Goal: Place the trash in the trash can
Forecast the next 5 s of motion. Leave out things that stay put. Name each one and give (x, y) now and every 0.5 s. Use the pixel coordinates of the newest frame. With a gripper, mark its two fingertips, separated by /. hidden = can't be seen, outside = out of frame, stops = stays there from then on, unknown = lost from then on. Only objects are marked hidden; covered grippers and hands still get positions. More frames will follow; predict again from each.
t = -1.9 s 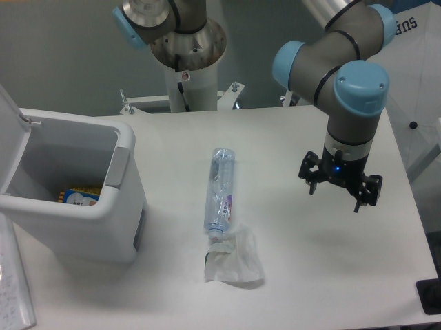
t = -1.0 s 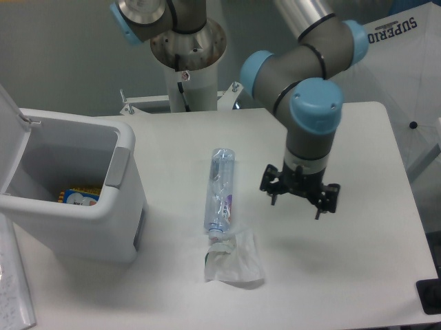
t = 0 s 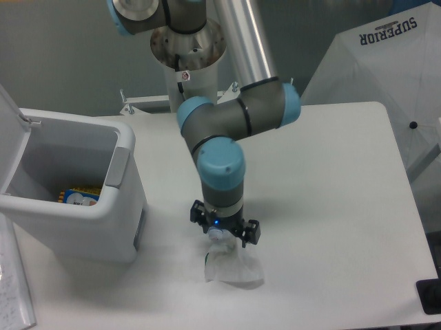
white plastic bag: (234, 258) (234, 258) (229, 261) (233, 264) (237, 267) (227, 267) (193, 251) (128, 208) (70, 159) (46, 157) (68, 160)
gripper: (244, 245)/(208, 232) (237, 254)/(202, 243) (235, 260)/(200, 248) (222, 261)/(213, 258) (221, 260)/(221, 260) (210, 257)/(209, 256) (176, 237)/(175, 236) (114, 191)/(112, 190) (55, 135)/(49, 131) (60, 142)/(11, 108) (69, 145)/(18, 110)

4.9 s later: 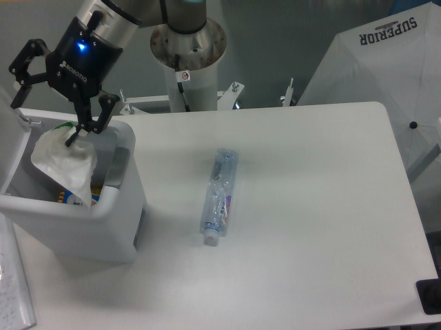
white plastic bag: (67, 159) (76, 162) (86, 192) (88, 198) stops
gripper: (67, 144)/(16, 108) (86, 155)/(36, 124) (96, 163)/(46, 135) (164, 181)/(111, 158) (243, 232)/(195, 221) (258, 244)/(215, 240) (244, 234)/(205, 227) (242, 236)/(205, 227) (236, 240)/(200, 231) (232, 241)/(203, 233) (228, 241)/(203, 234)

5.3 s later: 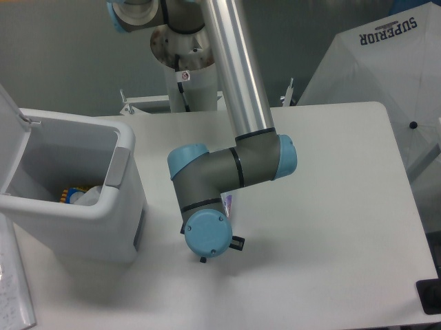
clear plastic bottle: (220, 195) (219, 195) hidden (219, 217) (205, 228) (171, 211) (127, 185) (87, 166) (47, 146) (62, 176) (69, 198)
gripper: (223, 240)/(205, 235) (211, 239)/(207, 238) (215, 243)/(215, 243) (220, 262)/(220, 262) (207, 256)/(207, 256) (170, 228)/(170, 228) (95, 147)/(94, 146) (30, 105)/(28, 103) (14, 129)/(9, 124) (54, 162)/(18, 118) (100, 166)/(59, 125)

